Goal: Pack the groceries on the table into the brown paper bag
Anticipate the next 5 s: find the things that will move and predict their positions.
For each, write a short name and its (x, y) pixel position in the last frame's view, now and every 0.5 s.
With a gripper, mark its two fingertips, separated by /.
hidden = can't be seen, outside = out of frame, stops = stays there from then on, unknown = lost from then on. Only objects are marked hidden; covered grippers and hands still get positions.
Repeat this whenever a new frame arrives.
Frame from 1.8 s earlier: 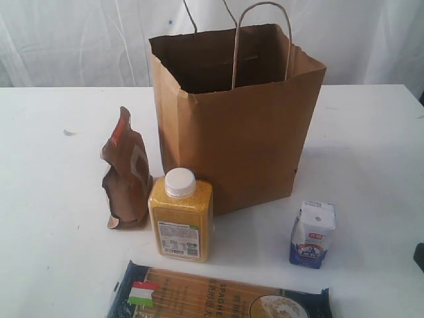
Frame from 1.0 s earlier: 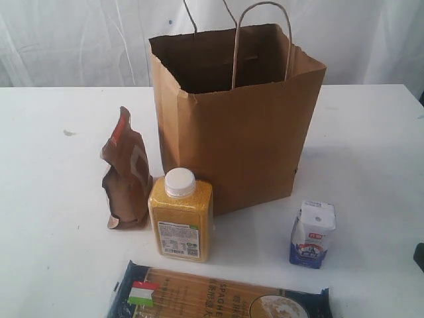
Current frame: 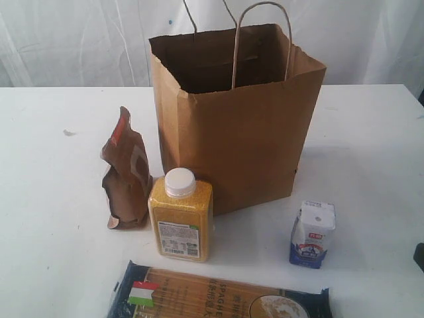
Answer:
yellow grain bottle with white cap: (181, 216) (181, 216) (181, 216) (181, 216) (181, 216) (181, 216) (181, 216) (181, 216) (183, 215) (181, 213) (151, 219)
robot's left gripper: outside outside outside outside (70, 158)/(90, 180) (125, 173)/(144, 199) (158, 172)/(172, 202) (166, 176)/(177, 215) (178, 188)/(187, 226) (176, 182)/(187, 215) (144, 190)/(157, 224)

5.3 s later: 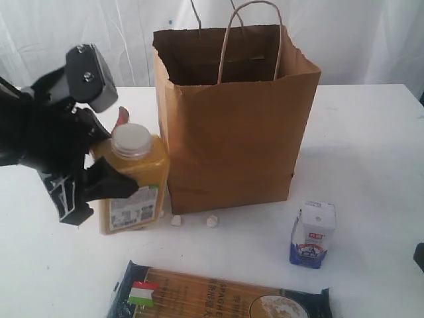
yellow grain bottle with white cap: (131, 180) (111, 38) (147, 12) (149, 6) (153, 4) (172, 19) (190, 34) (206, 51) (215, 72) (215, 78) (211, 74)
robot's left gripper: (121, 152)/(139, 187) outside/(109, 25) outside outside outside outside outside (195, 35)/(215, 56) (204, 69)/(221, 89) (207, 70)/(224, 88) (201, 63)/(220, 80)

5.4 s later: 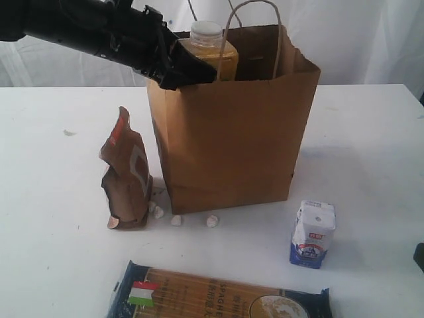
yellow grain bottle with white cap: (207, 72) (183, 96) stops
robot's left gripper: (196, 57)/(218, 72) (194, 46)/(223, 64) (194, 40)/(223, 58) (188, 7)/(217, 25) outside outside outside outside outside (42, 279)/(44, 280) (124, 226)/(133, 231)

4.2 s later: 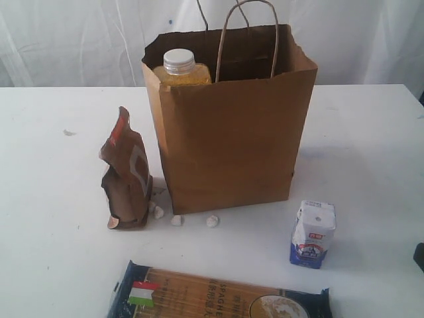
robot's left gripper: outside (83, 250)/(85, 252) (142, 210)/(158, 220) (197, 227)/(217, 240) (203, 220)/(224, 228) (208, 222)/(228, 227) (218, 229)/(220, 230) (208, 222)/(210, 223) (172, 228)/(174, 229) (158, 215)/(185, 224) (166, 218)/(193, 225)

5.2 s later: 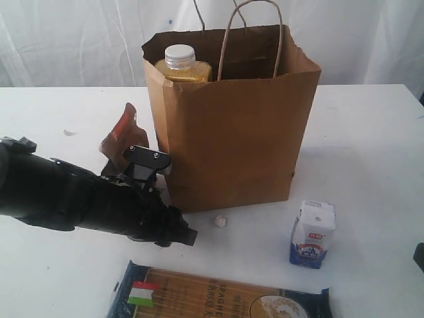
brown pouch with red label: (127, 168) (129, 168) (129, 168) (129, 168) (128, 168) (128, 168) (128, 168) (99, 115) (63, 40) (128, 23) (194, 7)
robot's left gripper: (163, 221)/(190, 227) (153, 217)/(181, 223) (163, 175)/(191, 180) (65, 96)/(101, 99) (79, 100)/(128, 108) (91, 126)/(136, 135) (111, 146)/(133, 151) (89, 131)/(94, 132) outside outside outside

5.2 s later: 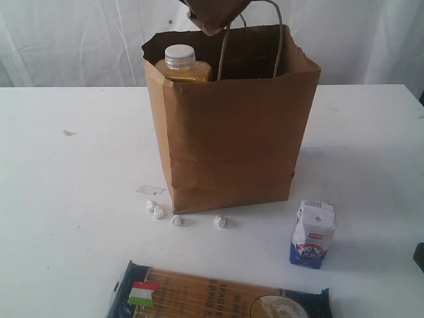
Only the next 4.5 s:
yellow grain bottle with white cap: (184, 91) (184, 91) (184, 91) (181, 92) (174, 96) (167, 100) (168, 97) stops
brown pouch with red label: (216, 1) (208, 4) (235, 4) (241, 27) (239, 50) (233, 62) (235, 60) (234, 61) (230, 61) (229, 61)
robot's left gripper: outside outside outside outside (223, 29)/(226, 32) (220, 49)/(223, 52) (220, 43)/(231, 53) (217, 29)/(244, 51) (213, 15)/(241, 37) outside/(236, 5)

